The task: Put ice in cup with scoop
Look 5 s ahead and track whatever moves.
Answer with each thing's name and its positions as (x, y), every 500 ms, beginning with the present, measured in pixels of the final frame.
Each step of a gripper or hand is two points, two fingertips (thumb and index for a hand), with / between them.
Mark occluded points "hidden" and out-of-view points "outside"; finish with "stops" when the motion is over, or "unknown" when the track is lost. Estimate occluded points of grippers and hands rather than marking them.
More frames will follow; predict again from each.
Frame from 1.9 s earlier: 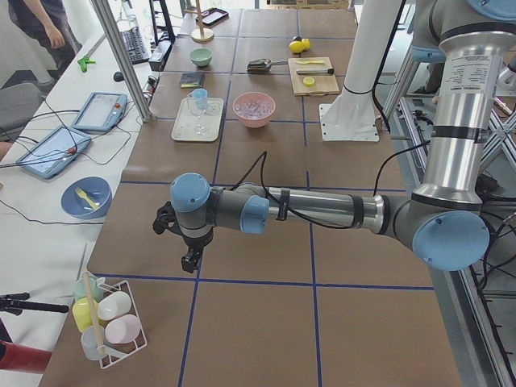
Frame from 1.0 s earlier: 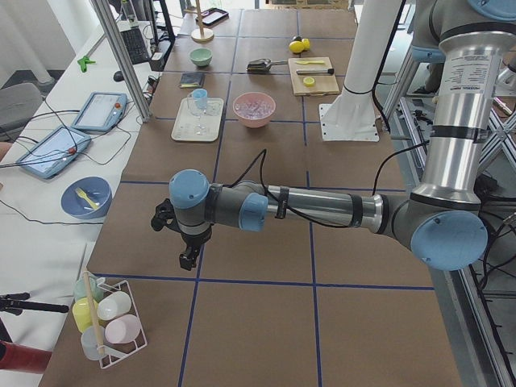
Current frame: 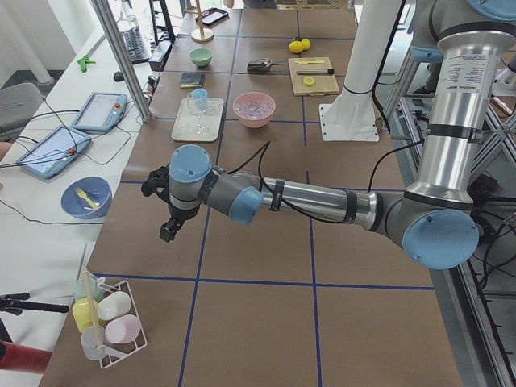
robot's left gripper: (171, 237)/(190, 215) (169, 221)/(190, 201) (184, 185)/(207, 174) (214, 164)/(236, 158) (233, 145)/(253, 143) (247, 135)/(266, 134) (248, 129)/(266, 129) stops
robot's right gripper: (265, 1)/outside (264, 1)/outside (263, 2)/outside (263, 4)/outside (263, 5)/outside (263, 5)/outside (263, 5)/outside (263, 5)/outside (263, 12)/(262, 7) (267, 30)/(267, 24) (274, 55)/(274, 47)

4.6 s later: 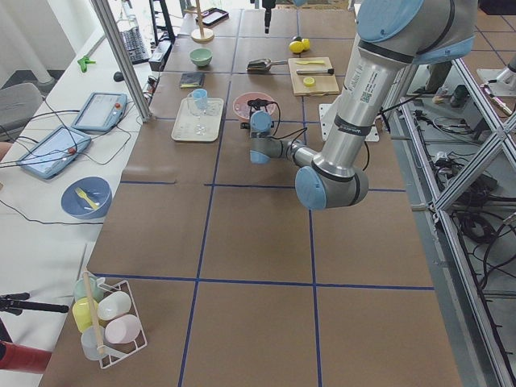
robot's right gripper: (268, 33)/(268, 27) (275, 58)/(275, 50) (278, 67)/(279, 58) (280, 68)/(280, 63) (280, 66)/(280, 63) (278, 61)/(277, 59) (274, 55)/(272, 53) (270, 49)/(267, 47) (270, 48)/(267, 46) (269, 47)/(265, 45) (269, 52)/(265, 50)

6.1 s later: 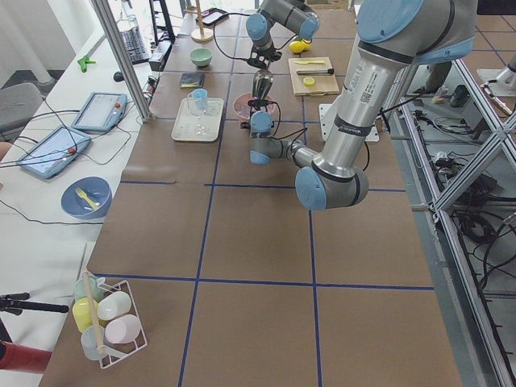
metal scoop: (262, 81) (260, 88) (258, 94) (255, 97) (252, 98) (249, 99) (249, 99) (254, 96) (254, 88) (252, 80) (247, 73)
robot's right gripper: (274, 60)/(270, 59) (273, 64)/(269, 62) (269, 73)/(265, 71) (266, 80)/(263, 79) (265, 83)/(262, 82) (266, 84)/(262, 83) (266, 88)/(262, 86) (268, 86)/(265, 84) (269, 85)/(266, 83) (271, 75)/(268, 73) (262, 60)/(259, 58)

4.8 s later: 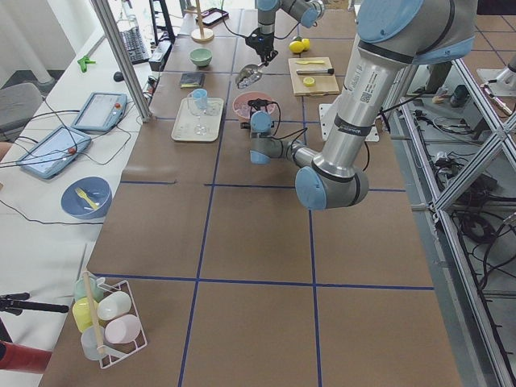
metal scoop: (252, 74) (237, 71) (223, 67) (212, 65) (212, 65) (213, 65) (213, 65) (212, 63) (212, 61) (217, 55) (230, 42)
robot's right gripper: (267, 65)/(264, 63) (249, 55)/(247, 52) (235, 54)/(233, 52) (232, 54)/(230, 51) (232, 52)/(230, 50) (232, 50)/(230, 48) (232, 50)/(229, 48) (231, 48)/(229, 46) (231, 48)/(228, 46) (230, 40)/(228, 37) (249, 34)/(248, 31)

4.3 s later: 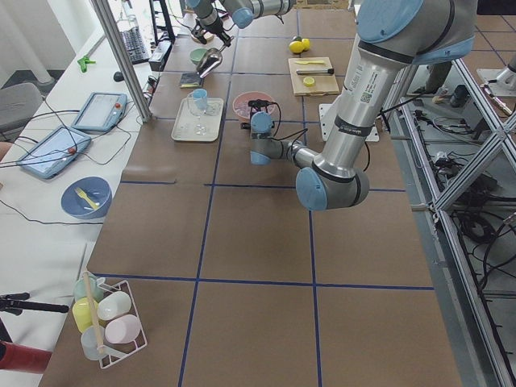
metal scoop: (211, 60) (225, 48) (238, 36) (250, 46) (262, 56) (265, 63) stops
robot's right gripper: (231, 45)/(228, 42) (238, 36)/(237, 33) (258, 35)/(258, 32) (269, 45)/(269, 43) (279, 57)/(279, 55) (282, 64)/(282, 62) (283, 65)/(283, 63) (283, 66)/(283, 64) (283, 67)/(283, 65) (281, 68)/(282, 63) (266, 57)/(267, 48)

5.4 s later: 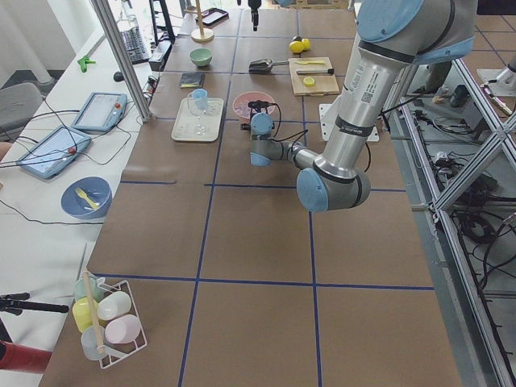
green-handled reacher tool: (90, 55) (90, 55) (90, 55) (90, 55) (90, 55) (90, 55) (90, 55) (90, 55) (90, 55) (74, 44) (50, 29)
human hand: outside outside outside outside outside outside outside outside (98, 40)/(105, 40) (82, 35)/(88, 37) (58, 28)/(64, 32)
robot's left gripper: (247, 127)/(265, 127) (241, 127)/(259, 127) (206, 156)/(226, 152) (172, 186)/(193, 173) (159, 216)/(178, 196) (171, 253)/(184, 226) (191, 279)/(201, 250) (193, 275)/(203, 246) stops
robot's right gripper: (256, 31)/(255, 22) (264, 3)/outside (270, 1)/outside stops

